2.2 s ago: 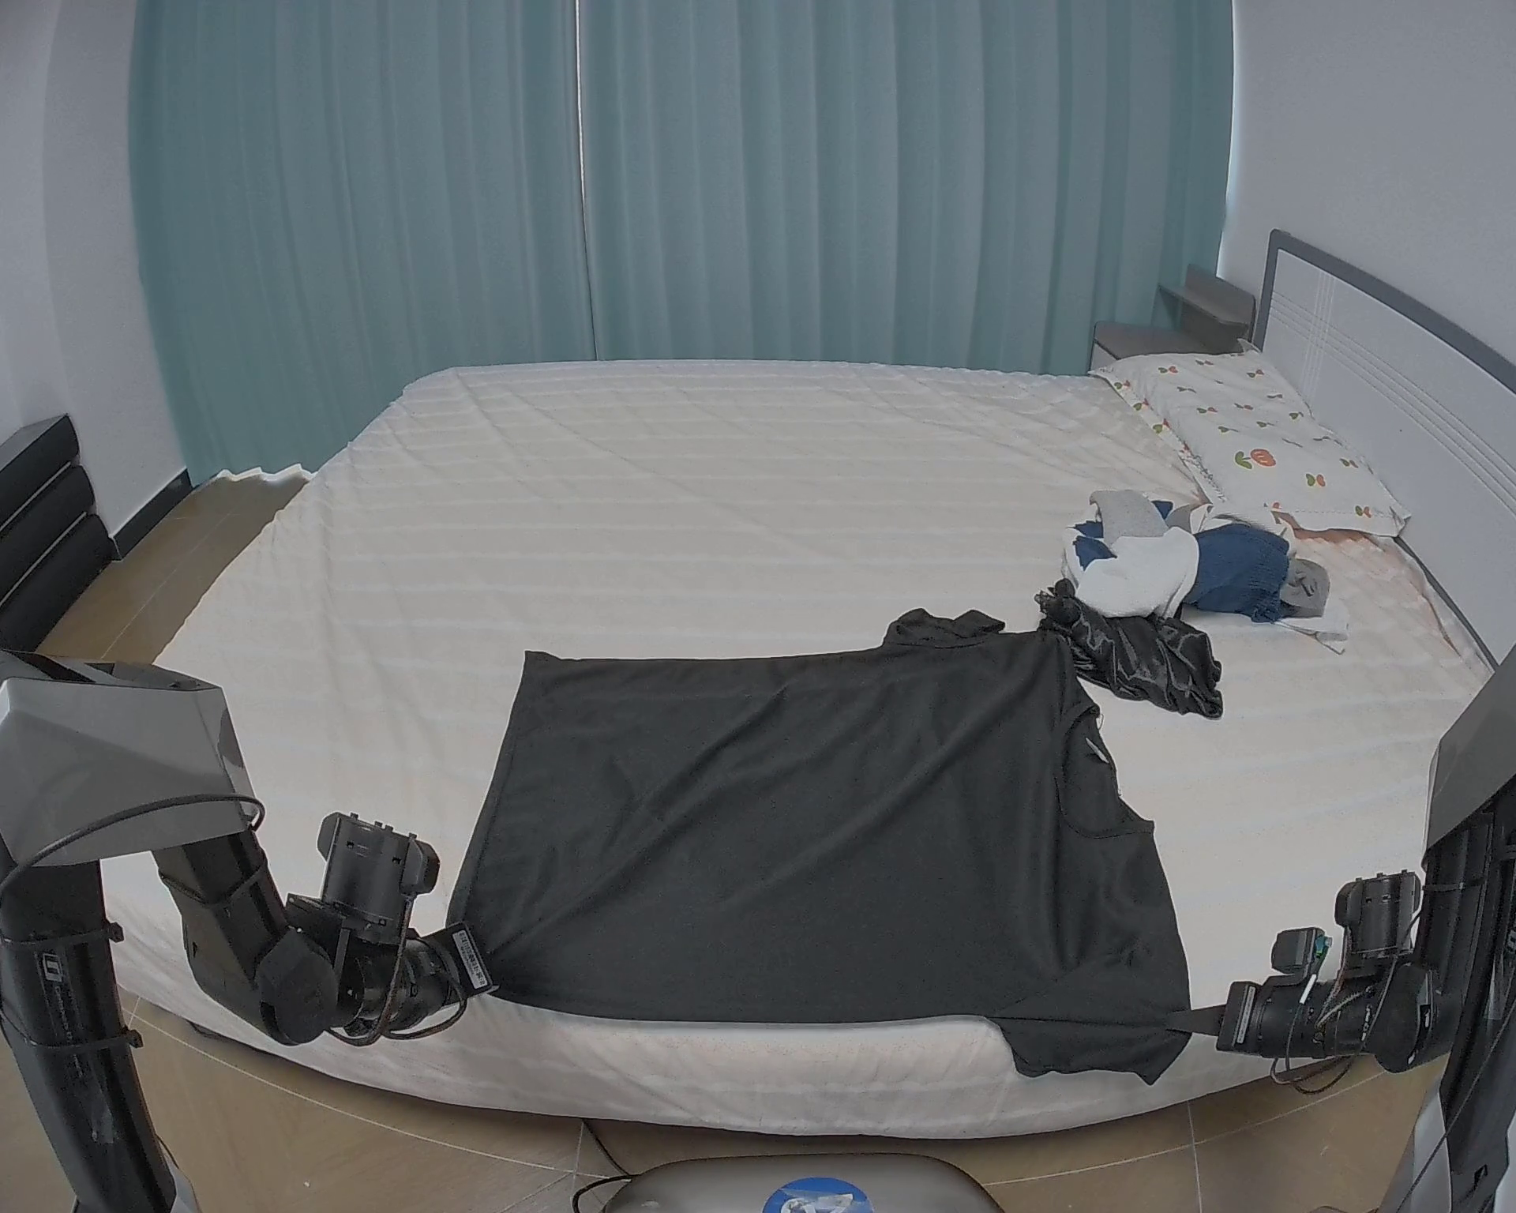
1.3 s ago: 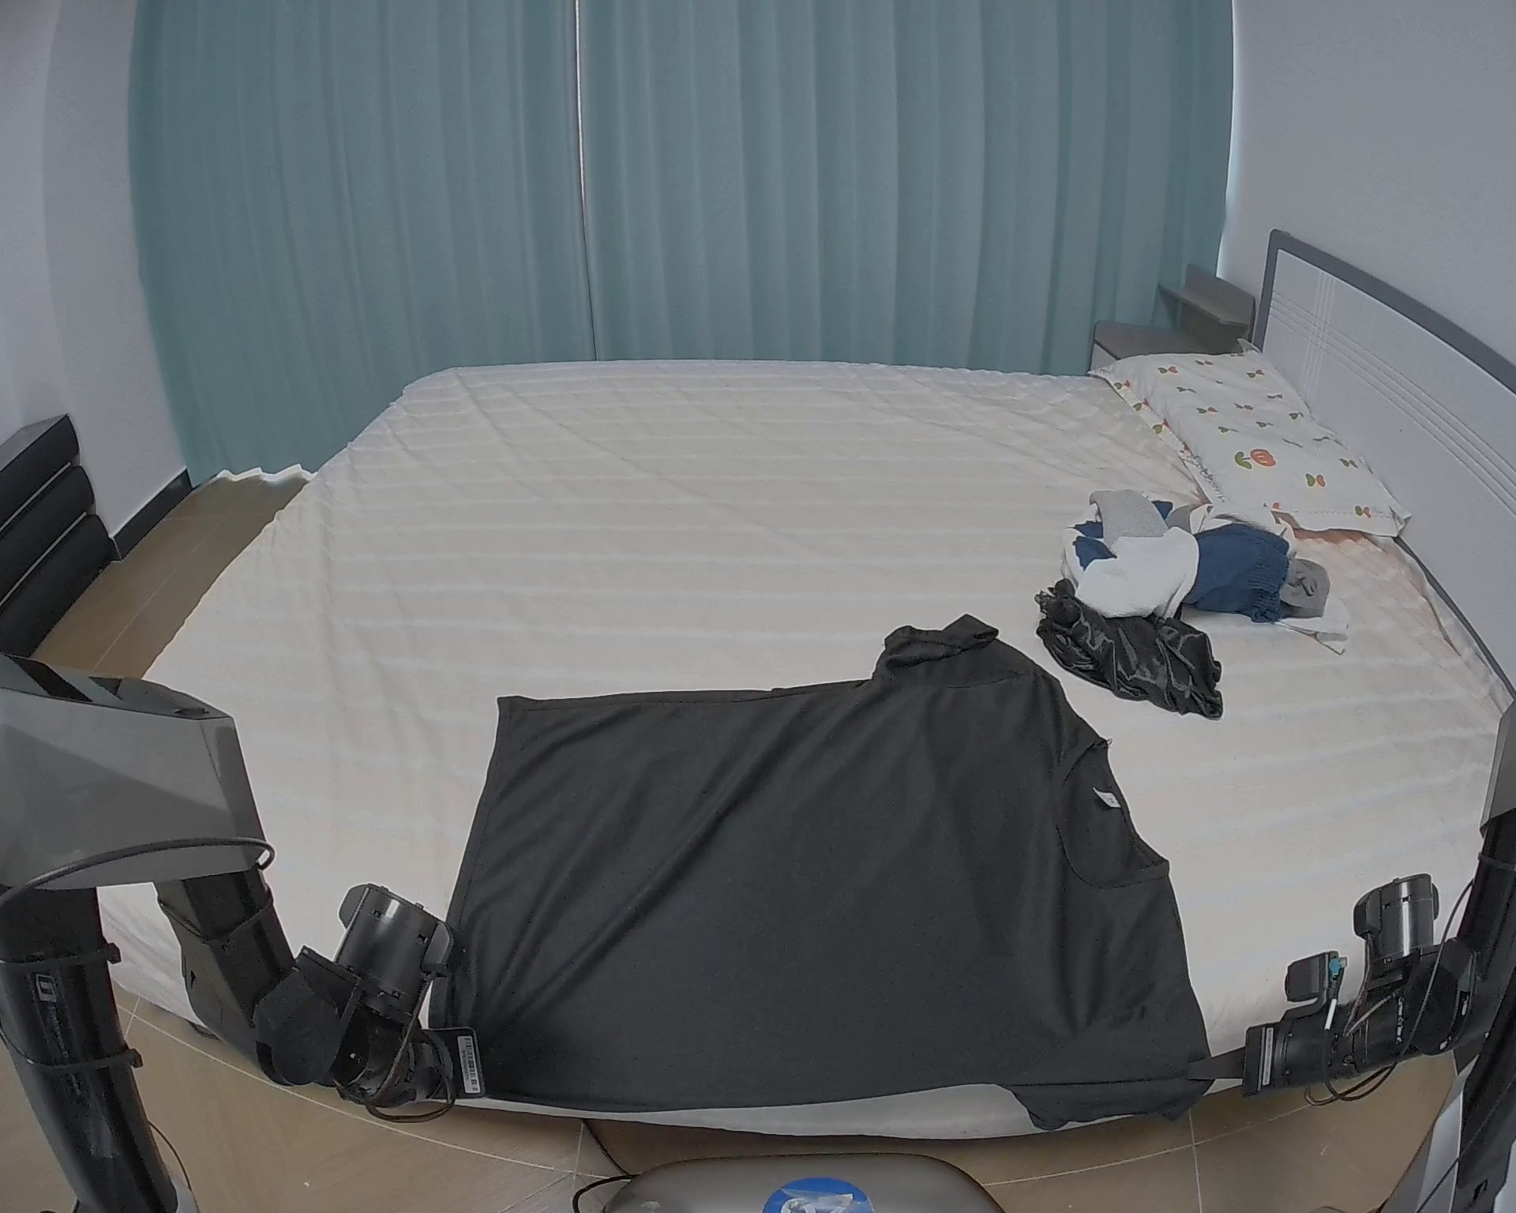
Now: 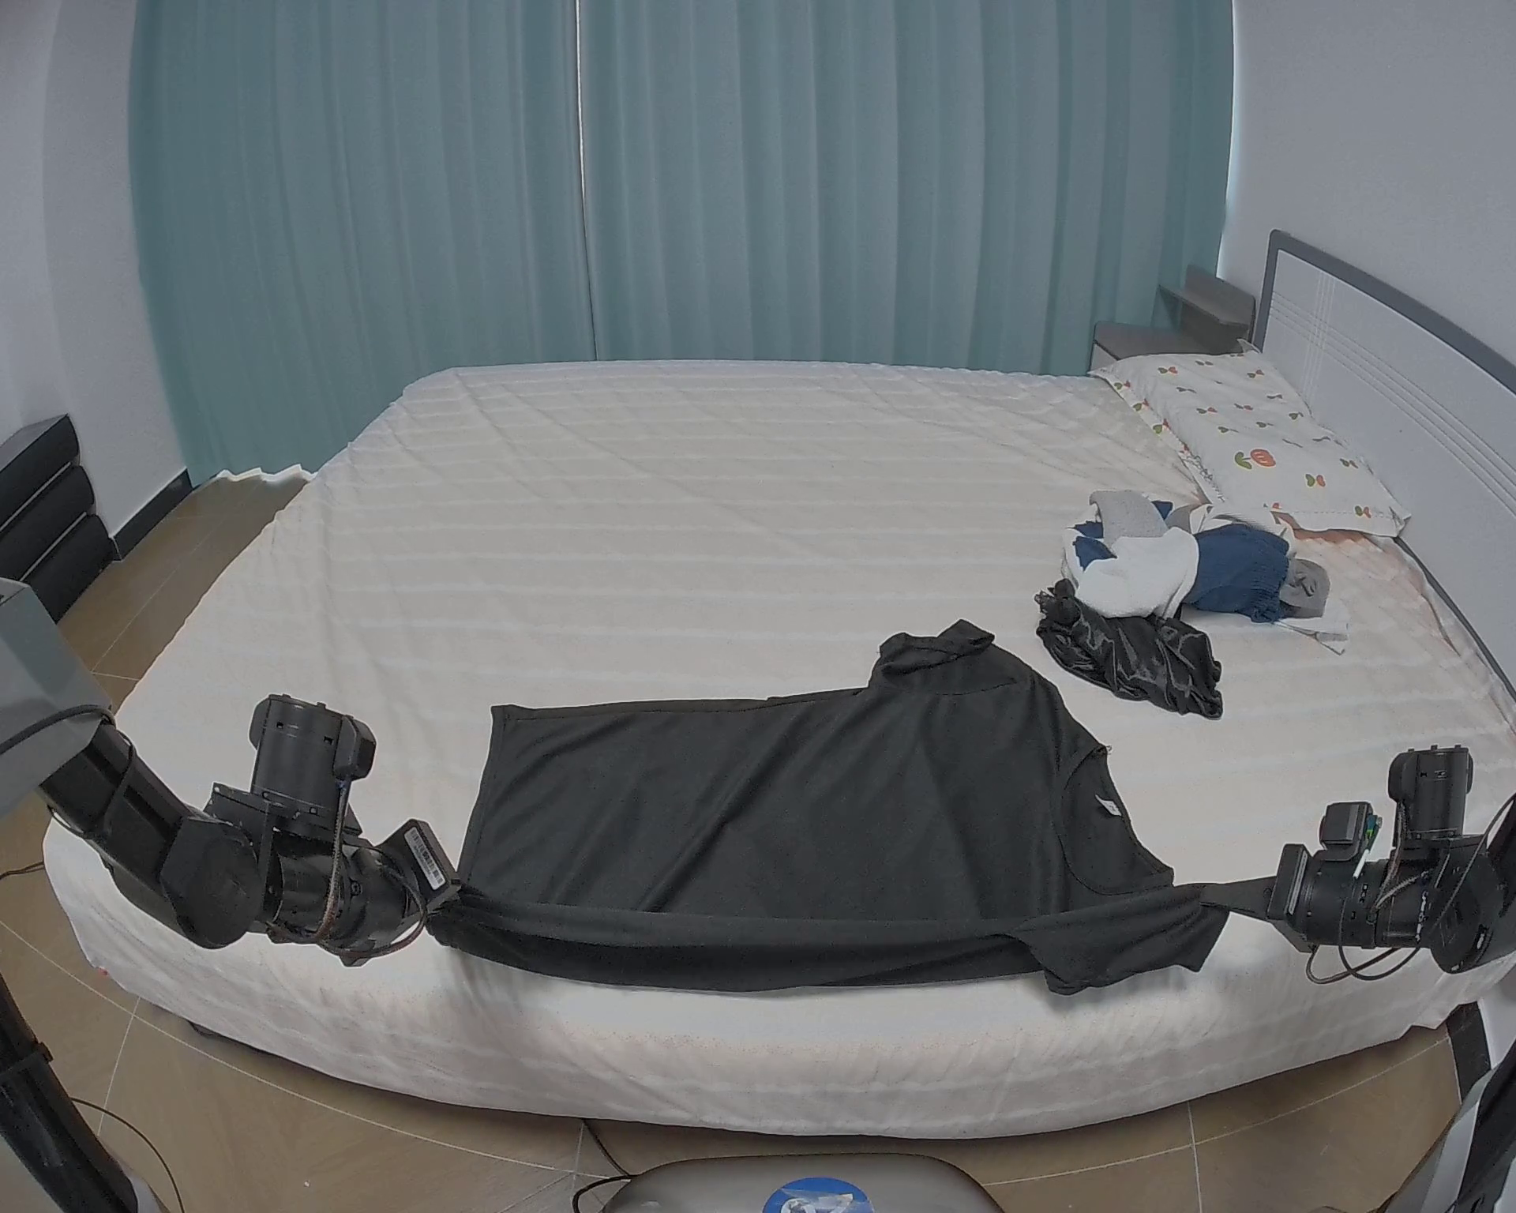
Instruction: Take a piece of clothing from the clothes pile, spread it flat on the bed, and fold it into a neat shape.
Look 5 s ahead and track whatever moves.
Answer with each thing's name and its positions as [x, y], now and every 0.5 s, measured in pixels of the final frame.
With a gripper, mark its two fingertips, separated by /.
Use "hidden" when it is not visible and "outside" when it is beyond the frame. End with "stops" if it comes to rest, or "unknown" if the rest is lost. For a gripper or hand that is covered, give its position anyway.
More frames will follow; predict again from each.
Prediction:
black T-shirt: [831, 832] [831, 839] [825, 834] [820, 836] [820, 836] [820, 836] [820, 851] [820, 865] [820, 878] stops
robot's left gripper: [451, 901]/[457, 897] [437, 947]/[442, 943] [453, 903]/[459, 899] [477, 889]/[483, 885] [484, 879]/[489, 875] [466, 891]/[503, 855] [439, 893]/[494, 805] [441, 906]/[493, 811] [502, 928]/[567, 837] [548, 962]/[627, 879] [554, 975]/[645, 907]
robot's right gripper: [1209, 888]/[1211, 889] [1209, 897]/[1211, 899] [1197, 872]/[1199, 874] [1157, 854]/[1160, 856] [1141, 849]/[1143, 851] [1122, 842]/[1145, 859] [1153, 785]/[1188, 837] [1154, 806]/[1183, 867] [1148, 813]/[1178, 874] stops

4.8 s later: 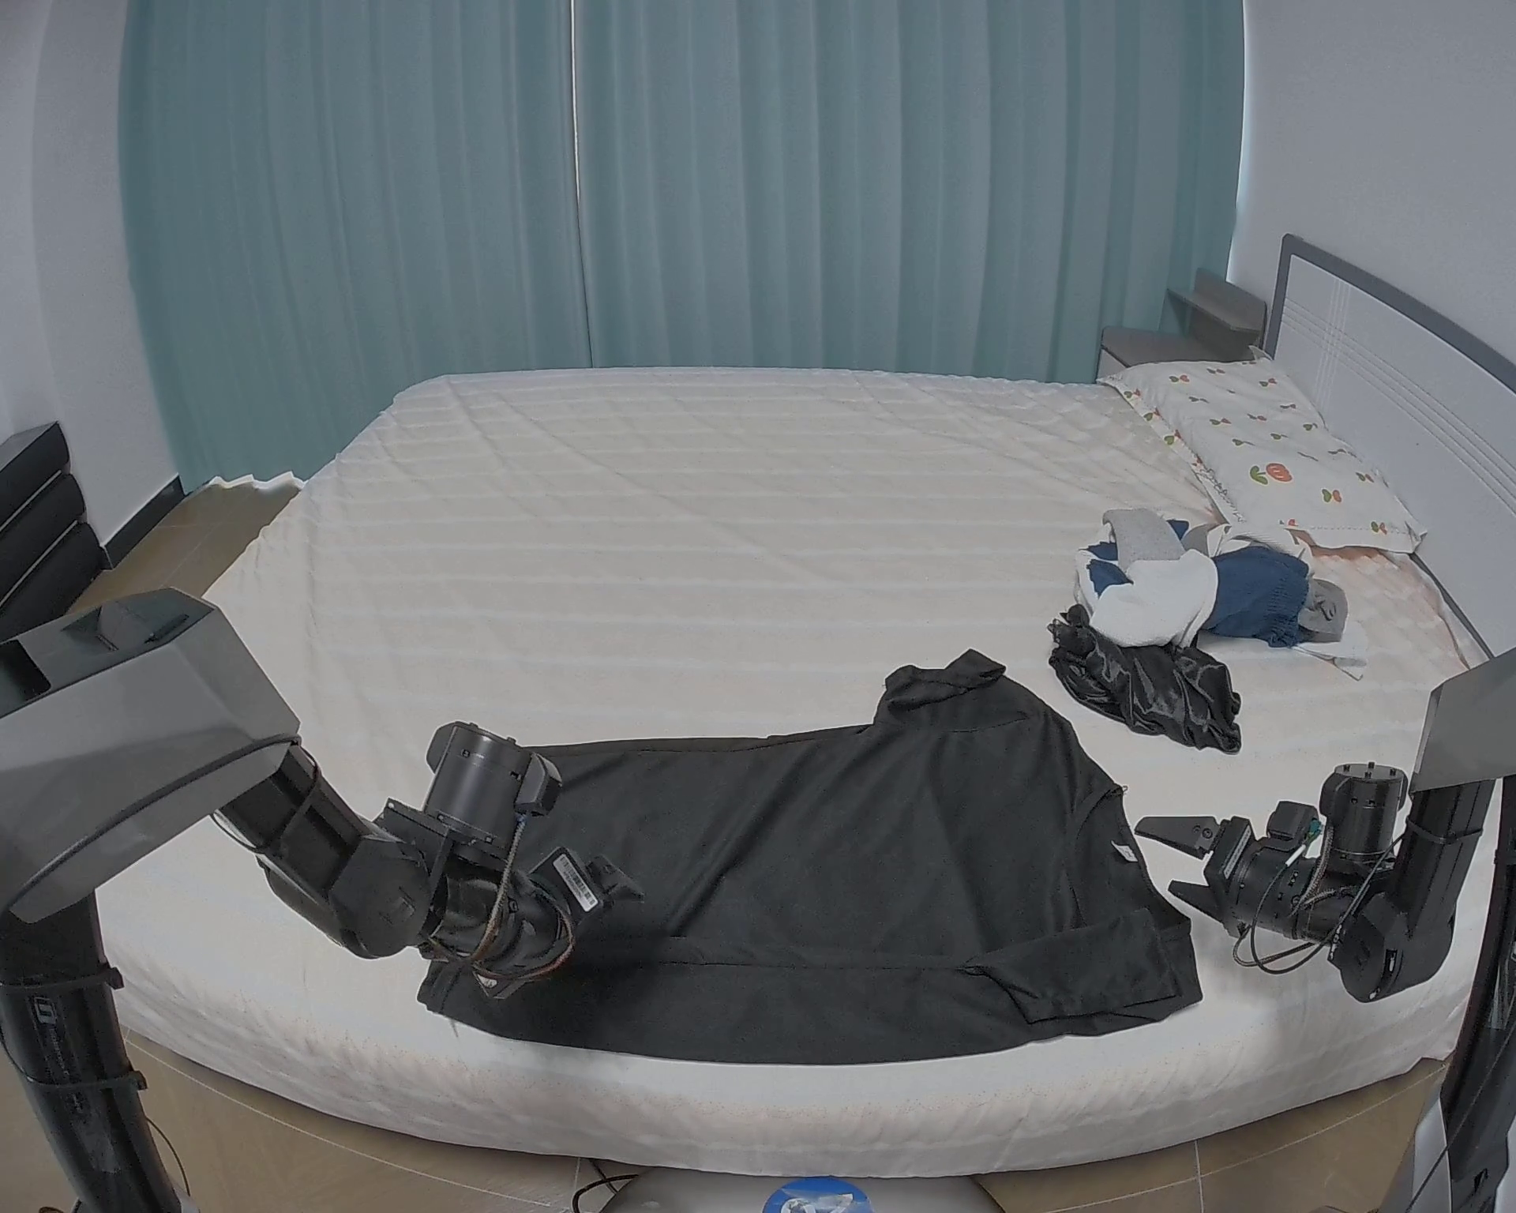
robot's left gripper: [552, 970]/[641, 897] [540, 966]/[634, 905] [485, 906]/[563, 835] [454, 873]/[514, 792] [453, 874]/[522, 815] [477, 893]/[556, 864] [470, 905]/[548, 873] [469, 910]/[544, 883] [487, 915]/[491, 913] [459, 891]/[464, 889] [457, 903]/[532, 871]
robot's right gripper: [1145, 818]/[1176, 877] [1145, 819]/[1175, 878] [1145, 819]/[1175, 878] [1144, 821]/[1175, 879] [1137, 830]/[1169, 888] [1126, 847]/[1157, 904] stops

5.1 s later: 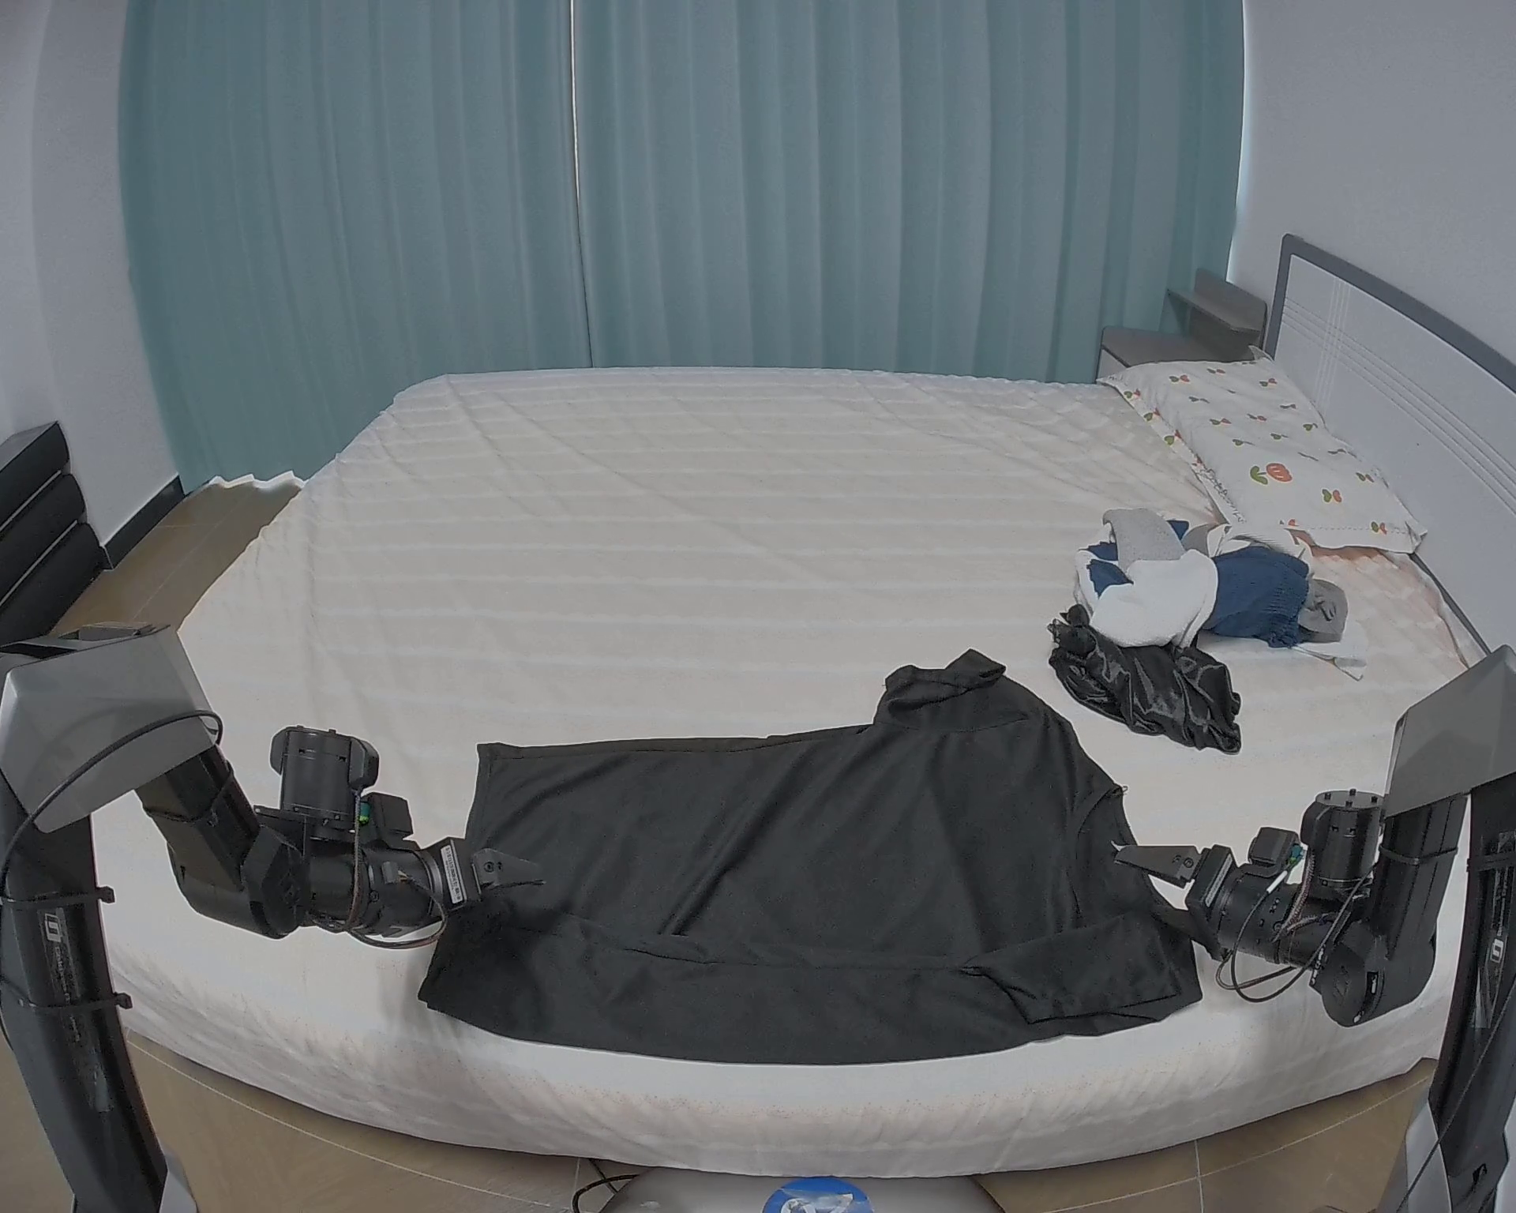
robot's left gripper: [463, 904]/[539, 873] [470, 909]/[547, 880] [490, 910]/[494, 908] [472, 896]/[476, 895] [461, 888]/[465, 886] [457, 889]/[462, 887] [457, 893]/[462, 891] [448, 892]/[452, 890] [418, 887]/[422, 886] [397, 913]/[401, 912] [384, 933]/[389, 931]
robot's right gripper: [1125, 847]/[1157, 902] [1128, 846]/[1160, 902] [1128, 846]/[1160, 902] [1138, 832]/[1169, 887] [1126, 833]/[1164, 876] [1108, 873]/[1154, 901] [1130, 911]/[1138, 914] [1153, 897]/[1156, 898] [1172, 864]/[1174, 865] [1188, 847]/[1191, 848] [1189, 849]/[1192, 851]

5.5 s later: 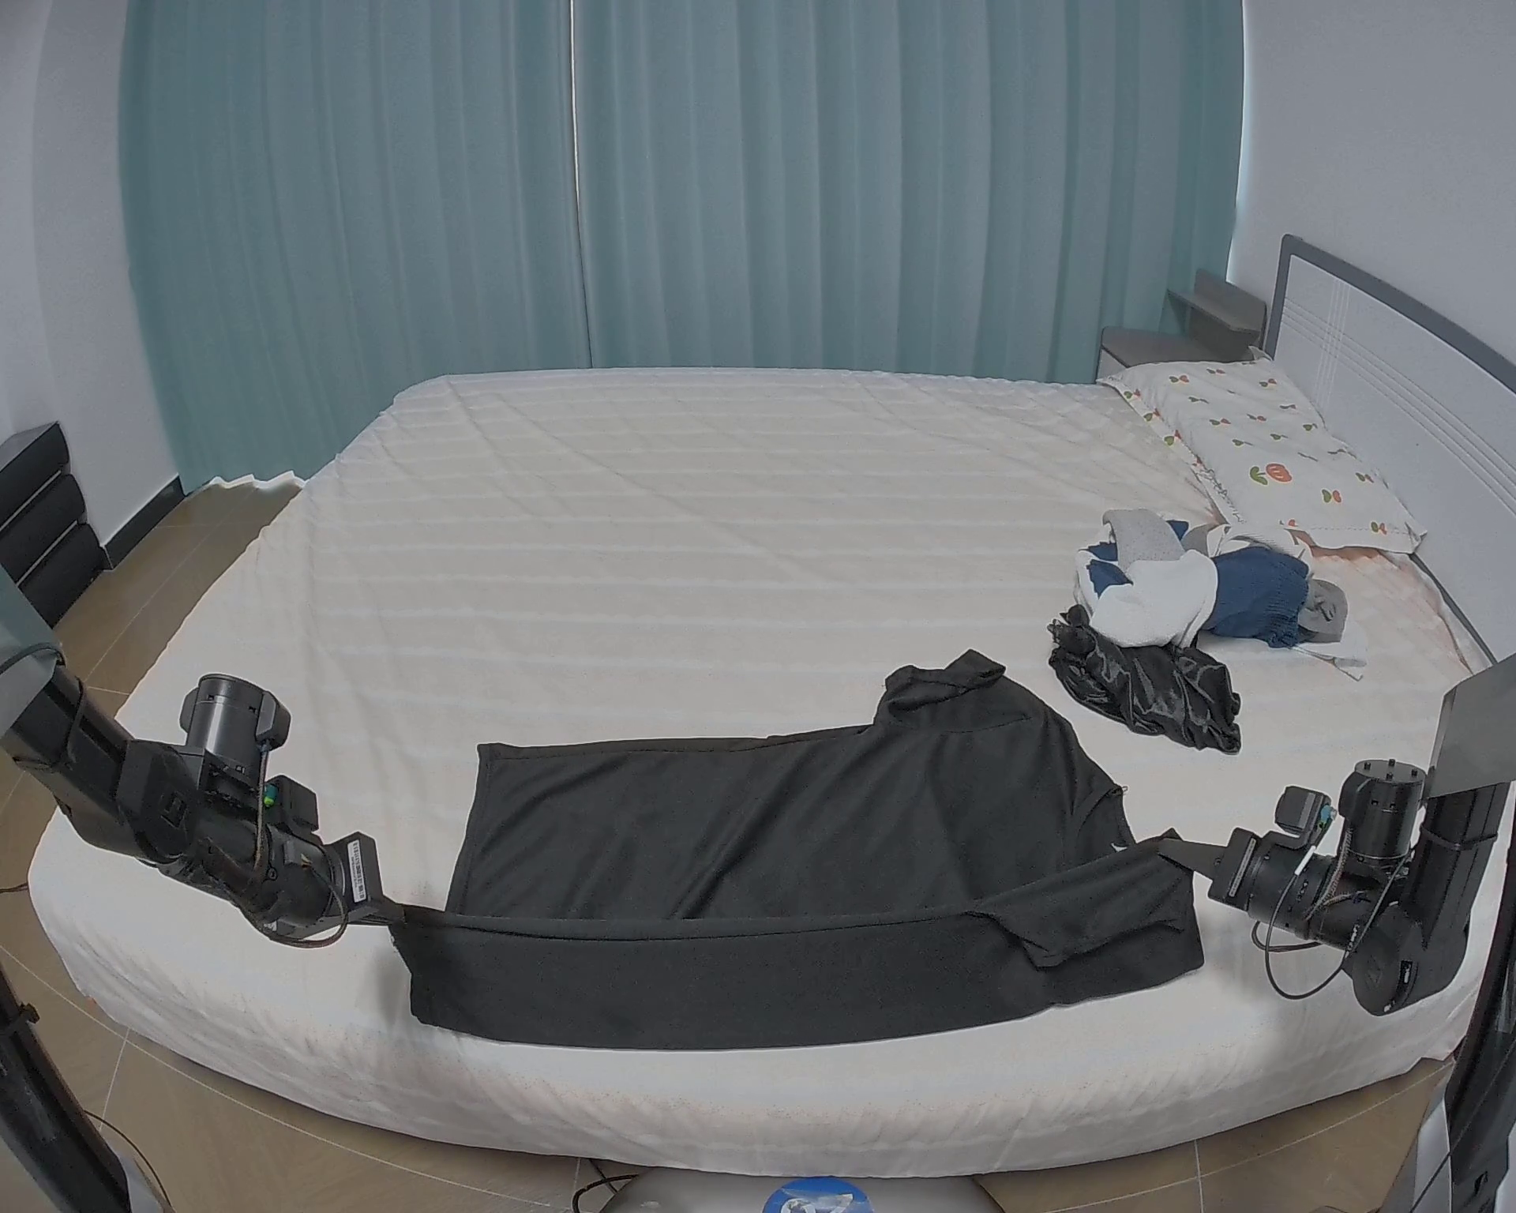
robot's left gripper: [396, 916]/[401, 914] [425, 917]/[430, 915] [442, 917]/[447, 915] [444, 908]/[449, 906] [444, 909]/[448, 907] [407, 932]/[488, 885] [418, 919]/[485, 855] stops
robot's right gripper: [1169, 837]/[1172, 838] [1149, 850]/[1152, 852] [1136, 860]/[1139, 862] [1134, 844]/[1137, 846] [1127, 837]/[1130, 839] [1114, 815]/[1161, 853] [1104, 823]/[1145, 886] [1071, 888]/[1120, 952] [1063, 880]/[1114, 942] [1093, 906]/[1096, 909] [1100, 890]/[1103, 894]

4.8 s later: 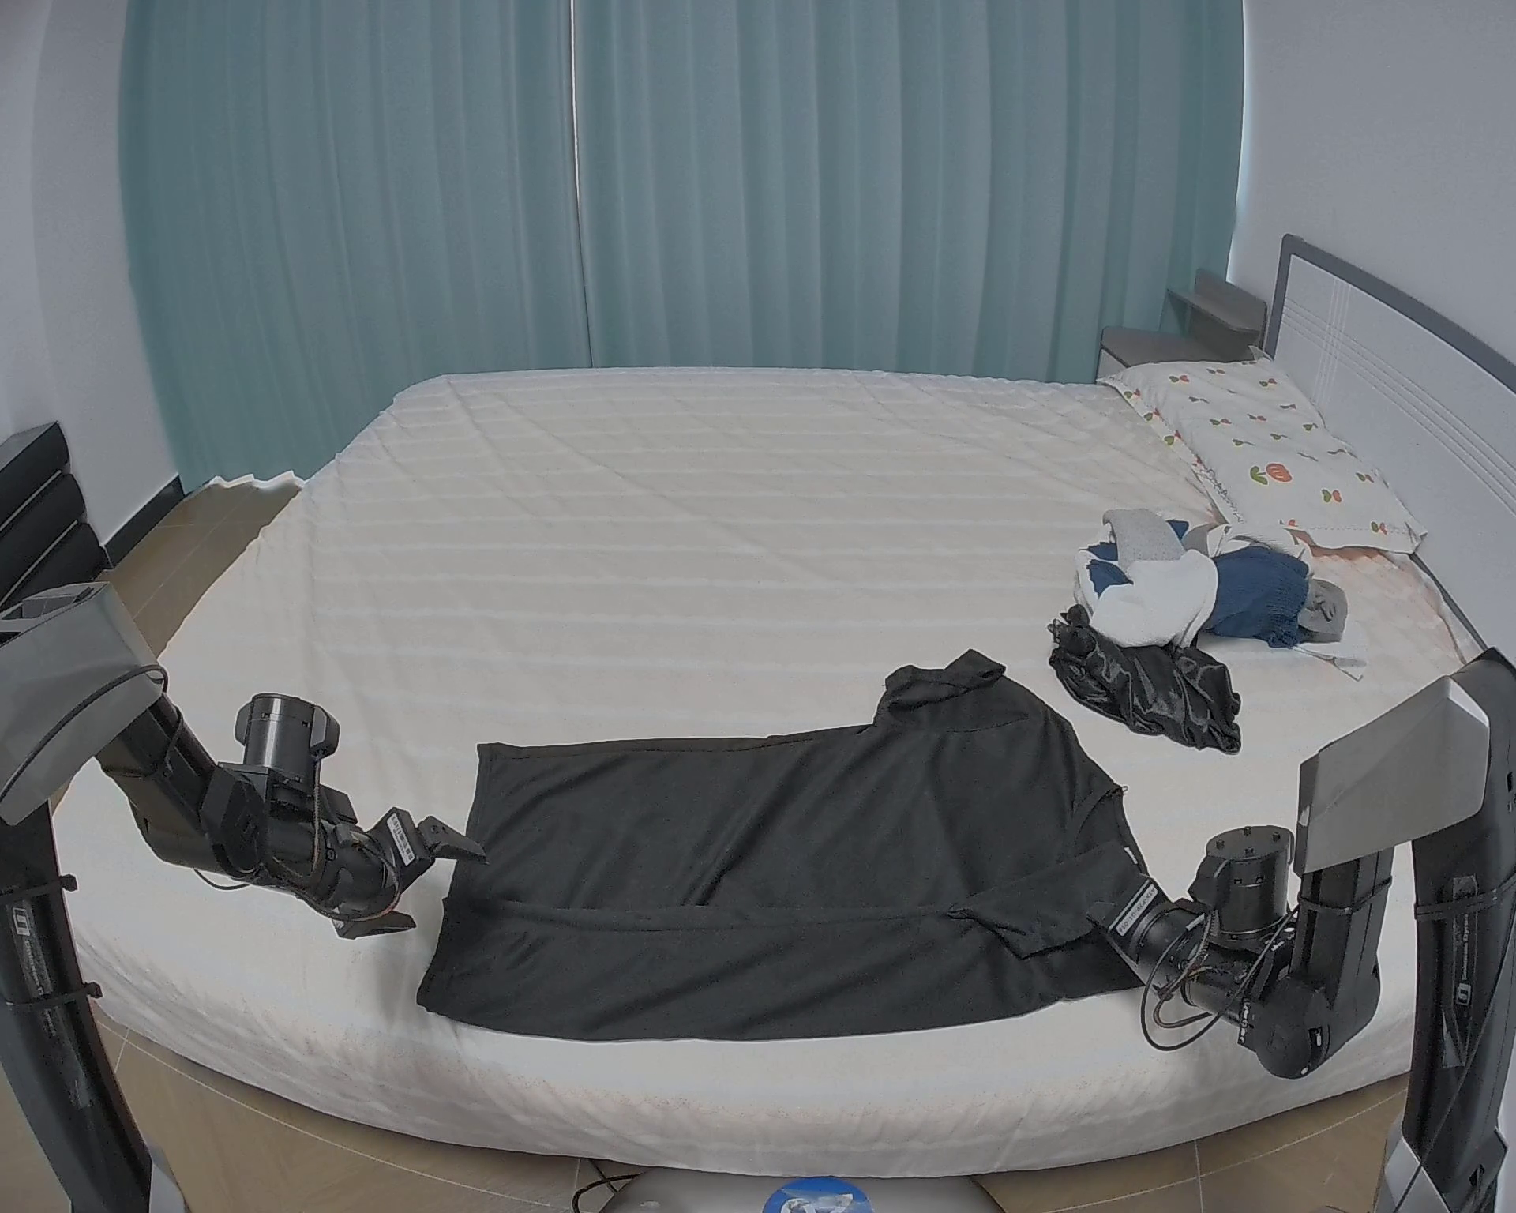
robot's left gripper: [415, 919]/[482, 856] [415, 919]/[482, 856] [415, 919]/[482, 856] [415, 919]/[483, 856] [415, 919]/[483, 856] [415, 919]/[483, 856] [415, 919]/[483, 856] [415, 918]/[482, 854] [415, 903]/[477, 830] [417, 877]/[476, 800] [428, 781]/[483, 706]
robot's right gripper: [1095, 903]/[1098, 906] [1106, 861]/[1109, 864] [1112, 823]/[1115, 827] [1111, 890]/[1124, 899] [1094, 871]/[1165, 921] [1079, 832]/[1141, 881] [1119, 855]/[1122, 858] [1108, 834]/[1155, 877] [1150, 798]/[1191, 860] [1147, 805]/[1188, 867] [1145, 803]/[1181, 868]

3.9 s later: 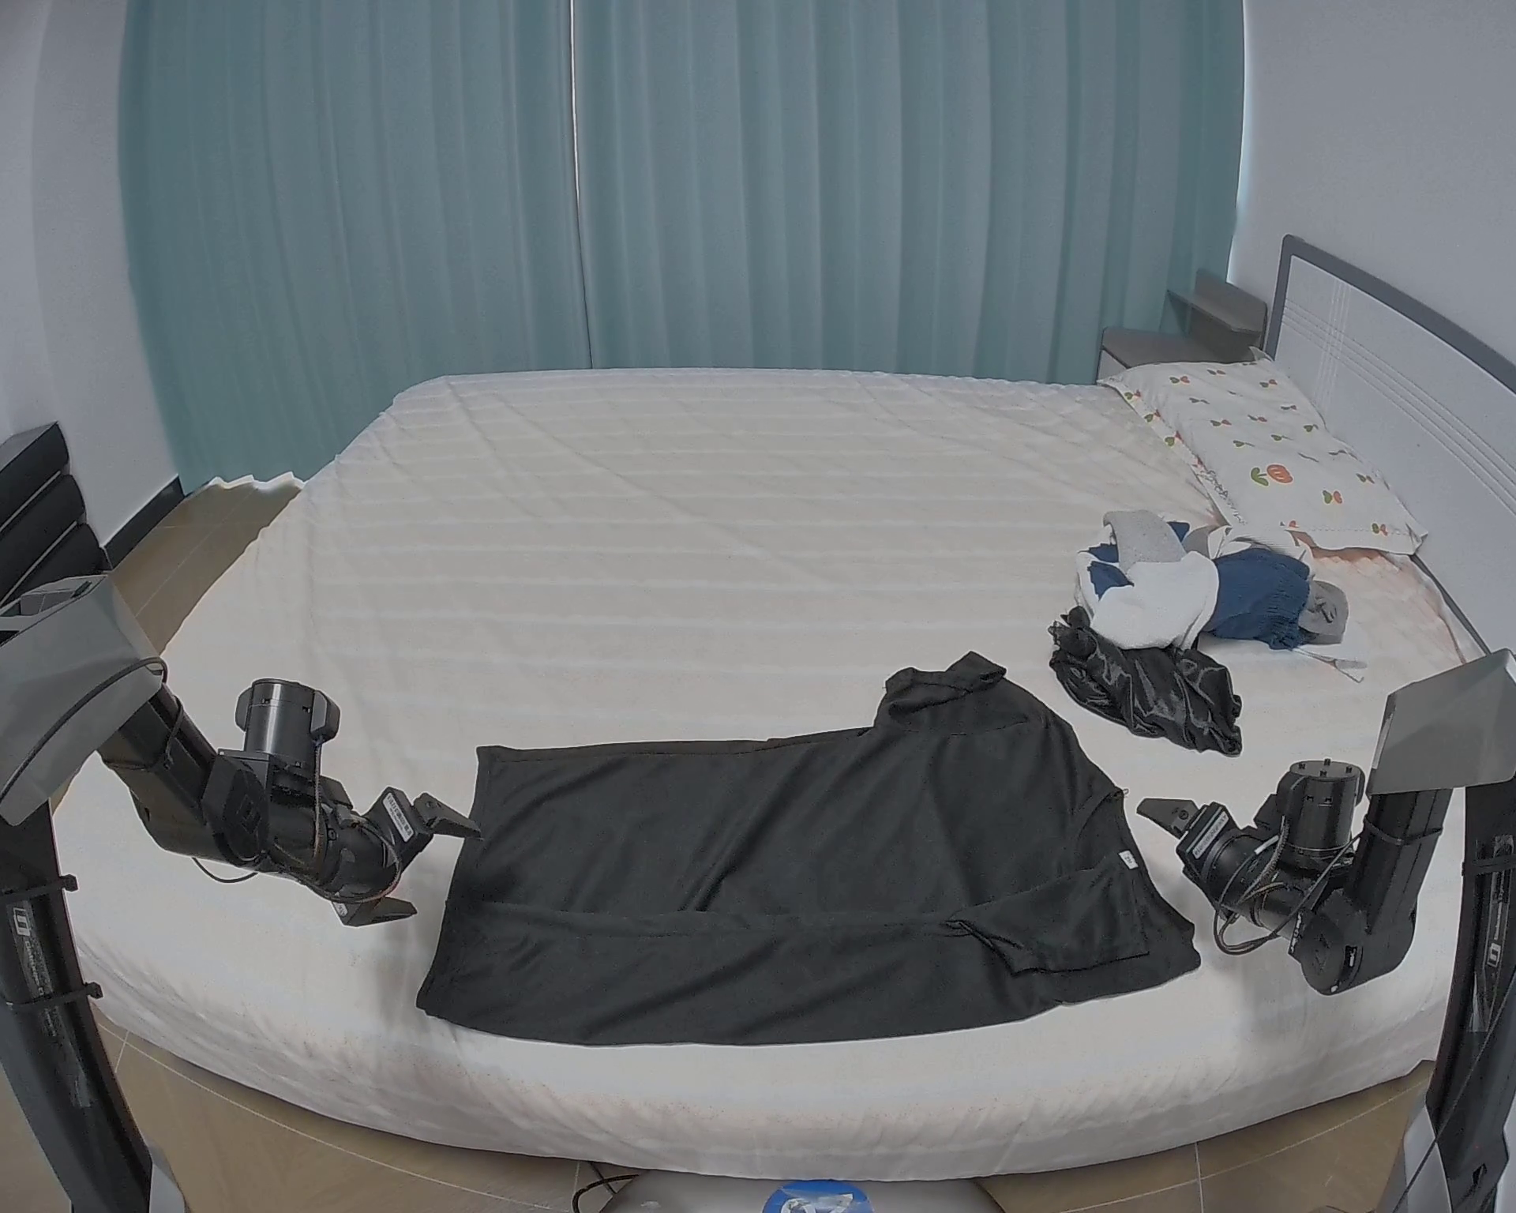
robot's left gripper: [415, 905]/[478, 832] [416, 892]/[477, 817] [421, 799]/[477, 721] [455, 761]/[515, 706] [476, 785]/[537, 734] [499, 772]/[503, 769] [493, 767]/[497, 763] [490, 764]/[495, 759] stops
robot's right gripper: [1147, 799]/[1189, 860] [1147, 805]/[1189, 866] [1144, 805]/[1182, 868] [1147, 801]/[1179, 867] [1146, 803]/[1178, 869] [1155, 782]/[1188, 848] [1117, 714]/[1168, 765] [1028, 672]/[1093, 700] [1002, 681]/[1066, 707] [1034, 700]/[1045, 705] [1054, 696]/[1058, 697]

